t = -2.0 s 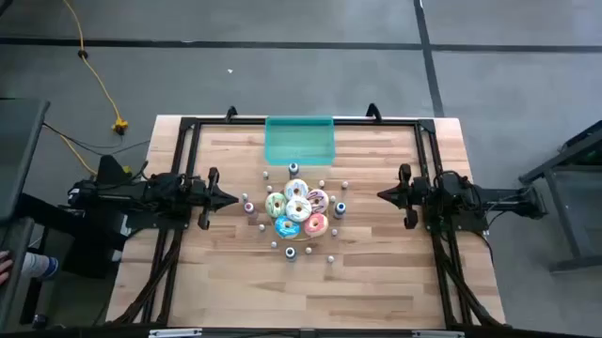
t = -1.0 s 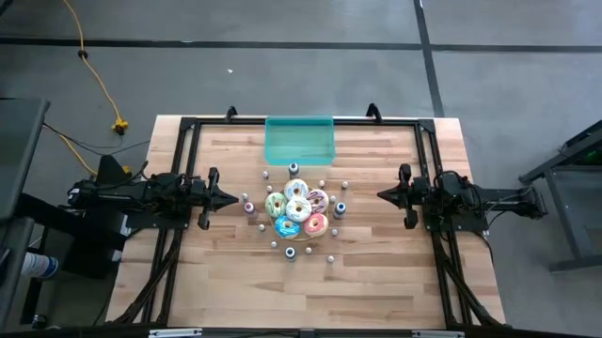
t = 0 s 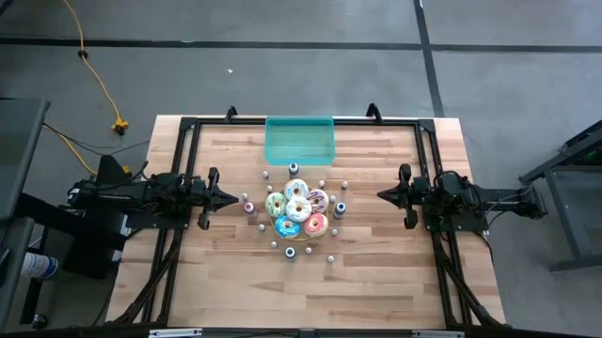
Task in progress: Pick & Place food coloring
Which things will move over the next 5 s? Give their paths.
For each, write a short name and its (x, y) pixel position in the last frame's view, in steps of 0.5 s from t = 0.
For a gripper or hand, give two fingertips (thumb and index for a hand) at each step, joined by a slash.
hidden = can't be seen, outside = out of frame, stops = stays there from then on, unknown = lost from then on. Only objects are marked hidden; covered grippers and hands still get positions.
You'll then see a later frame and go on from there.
robot's left gripper: (240, 202)/(240, 202) (240, 202)/(240, 202) (240, 202)/(240, 202) (239, 197)/(239, 197) (229, 194)/(229, 195) (234, 190)/(232, 198) (243, 182)/(243, 192) (242, 175)/(245, 183) (235, 185)/(240, 193) (243, 192)/(244, 202) (246, 189)/(245, 210)

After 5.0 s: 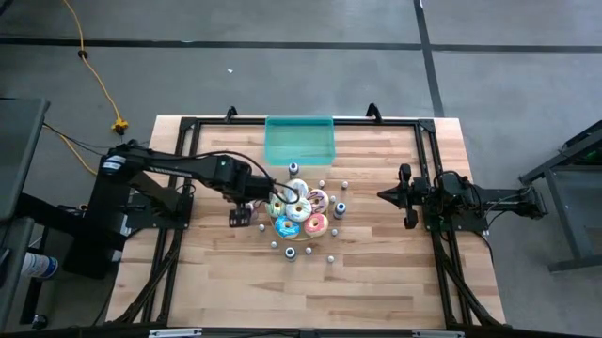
pink food coloring bottle: (250, 210) (250, 210) (250, 210) (250, 210) (250, 210) (250, 210) (251, 208) (251, 201) hidden hidden (279, 143)
robot's left gripper: (245, 189)/(245, 210) (250, 194)/(246, 214) (253, 196)/(248, 216) (253, 198)/(248, 217) (252, 200)/(249, 212) (251, 203)/(250, 211) (248, 201)/(248, 207) (248, 193)/(249, 200) (255, 179)/(258, 185) (277, 155)/(281, 160) (271, 131)/(276, 134)

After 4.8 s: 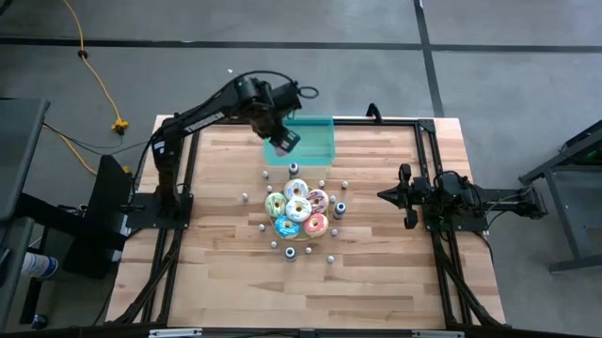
pink food coloring bottle: (279, 146) (278, 138) (276, 130) (275, 124) (275, 125) (276, 128) (276, 128) (276, 128) (276, 128) (276, 128) hidden
hand on the right: outside outside (286, 312)/(285, 306) (281, 293)/(282, 287) (279, 288)/(279, 283) (279, 288)/(279, 283) (279, 289)/(279, 283) (278, 289)/(279, 284) (272, 296)/(273, 290) (262, 306)/(265, 300) outside
robot's left gripper: (273, 136)/(278, 139) (273, 125)/(278, 128) (275, 122)/(281, 124) (270, 114)/(275, 116) (271, 120)/(276, 122) (270, 120)/(278, 123) (270, 119)/(278, 123) (269, 119)/(280, 125) (268, 105)/(284, 115) (269, 95)/(284, 108) (283, 125)/(290, 142)

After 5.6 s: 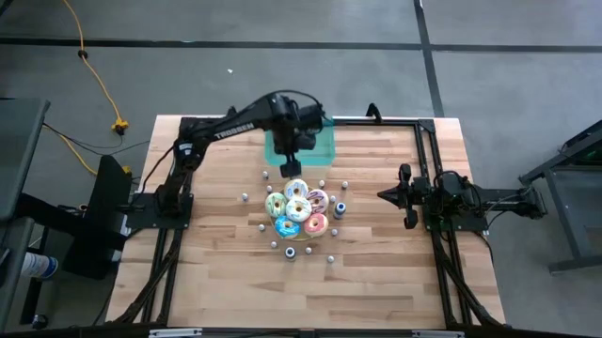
robot's left gripper: (288, 154)/(292, 173) (269, 161)/(281, 179) (236, 179)/(252, 192) (235, 190)/(250, 202) (236, 188)/(249, 201) (238, 190)/(249, 200) (240, 192)/(247, 198) (243, 193)/(248, 197) stops

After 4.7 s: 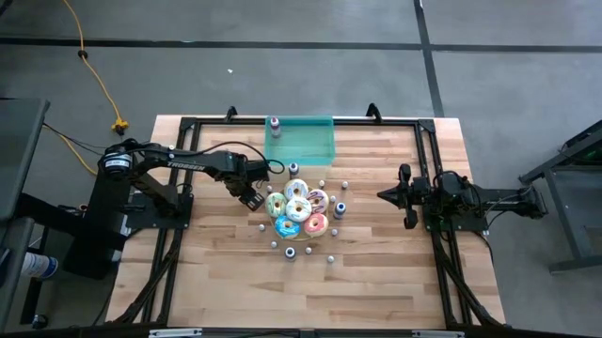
robot's left gripper: (243, 194)/(247, 197) (246, 196)/(247, 197) (253, 175)/(254, 176) (258, 166)/(259, 167) (272, 151)/(273, 151) (276, 145)/(278, 146) (277, 148)/(279, 148) (275, 154)/(277, 155) (274, 154)/(280, 155) (276, 148)/(284, 150) (275, 136)/(285, 141)

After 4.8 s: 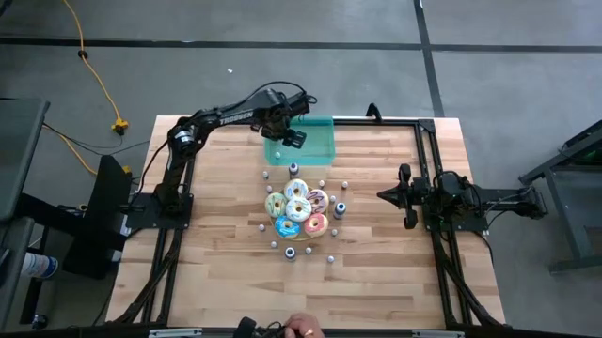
robot's left gripper: (276, 139)/(285, 143) (265, 132)/(276, 137) (246, 145)/(258, 150) (247, 169)/(257, 173) (257, 172)/(267, 177) (258, 172)/(267, 177) (261, 170)/(271, 175) (263, 172)/(270, 176) (264, 172)/(268, 175) (266, 170)/(268, 171) (272, 148)/(274, 149)

